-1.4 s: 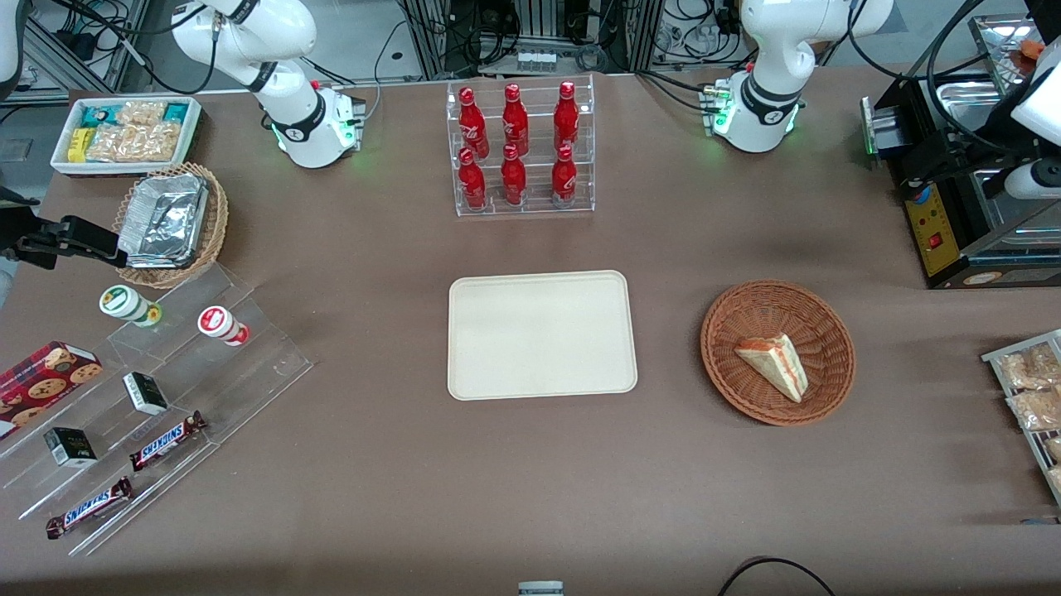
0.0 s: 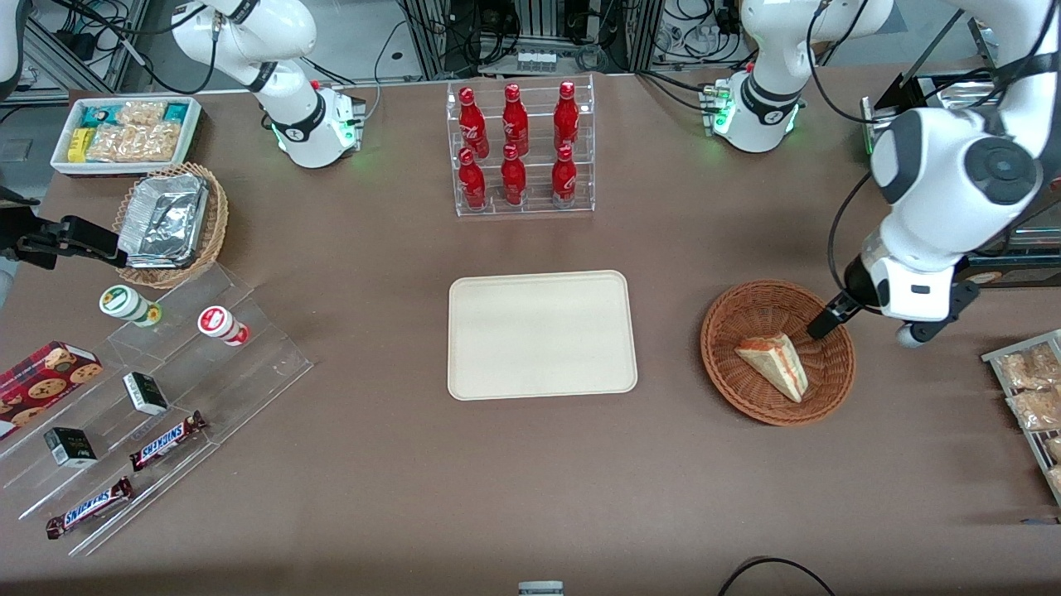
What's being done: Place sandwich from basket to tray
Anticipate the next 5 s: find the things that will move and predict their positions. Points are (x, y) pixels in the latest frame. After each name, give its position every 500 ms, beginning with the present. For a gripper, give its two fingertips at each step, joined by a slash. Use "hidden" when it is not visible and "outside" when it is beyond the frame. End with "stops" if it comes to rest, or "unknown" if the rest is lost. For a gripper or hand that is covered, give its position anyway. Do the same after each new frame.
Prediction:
triangular sandwich: (776, 364) (776, 364) (776, 364) (776, 364) (776, 366) (764, 358) (637, 343) (548, 342) (529, 343) stops
gripper: (813, 335)/(848, 304) (791, 346)/(818, 314) (778, 364)/(803, 333) (765, 369)/(789, 339) (767, 362)/(777, 351) (774, 344)/(782, 338) (619, 314)/(628, 311) (535, 321)/(542, 320) (522, 323)/(530, 322) (516, 324)/(535, 323) (516, 316)/(567, 310)

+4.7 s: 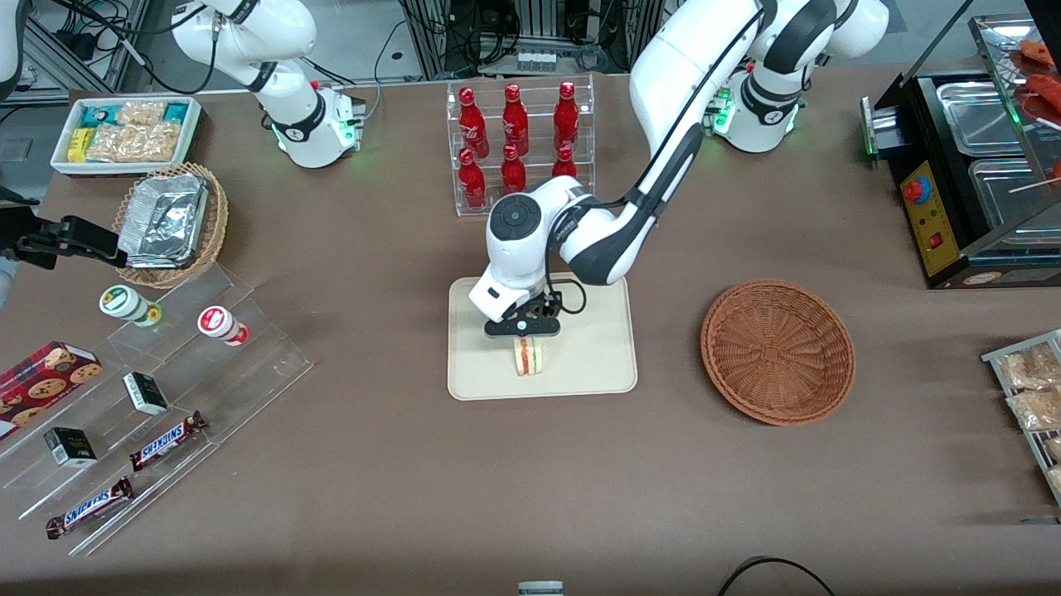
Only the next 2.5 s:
gripper: (508, 324)/(539, 322) (560, 305)/(615, 292) (725, 285)/(786, 267) (809, 239)/(875, 230) (883, 238)/(950, 232) (892, 266)/(960, 259)

